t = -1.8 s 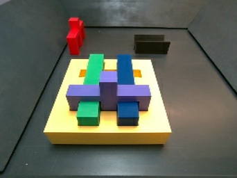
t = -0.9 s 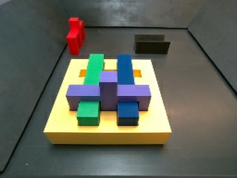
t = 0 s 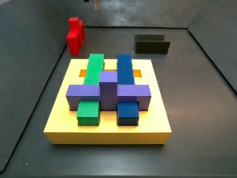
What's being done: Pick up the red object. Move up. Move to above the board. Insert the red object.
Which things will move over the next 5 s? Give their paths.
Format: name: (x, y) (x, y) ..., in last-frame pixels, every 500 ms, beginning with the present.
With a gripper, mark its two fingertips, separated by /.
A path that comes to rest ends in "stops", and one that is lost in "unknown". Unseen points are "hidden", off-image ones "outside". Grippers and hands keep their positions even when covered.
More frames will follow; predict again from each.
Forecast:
red three-pronged block: (76, 36) (76, 36) (76, 36) (76, 36) (76, 36) (77, 35) (78, 35) (78, 33) (75, 18) (67, 0) hidden
robot gripper: (97, 9)/(86, 1) (89, 18)/(86, 9) (75, 25)/(79, 16) (74, 27)/(77, 19) (73, 29)/(76, 22) (73, 29)/(76, 22) (74, 28)/(76, 22) (74, 26)/(76, 20) outside outside outside

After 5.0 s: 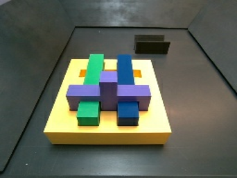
red three-pronged block: hidden (114, 0) (138, 0) (157, 0) (112, 0) (113, 9) (112, 32) (111, 39) (111, 41) (111, 43) (110, 50)
robot gripper: outside outside outside outside outside (124, 1)/(101, 1) (121, 26)/(100, 26) (121, 34)/(101, 34) (120, 36)/(101, 36) (120, 39)/(102, 39) (119, 46)/(101, 46)

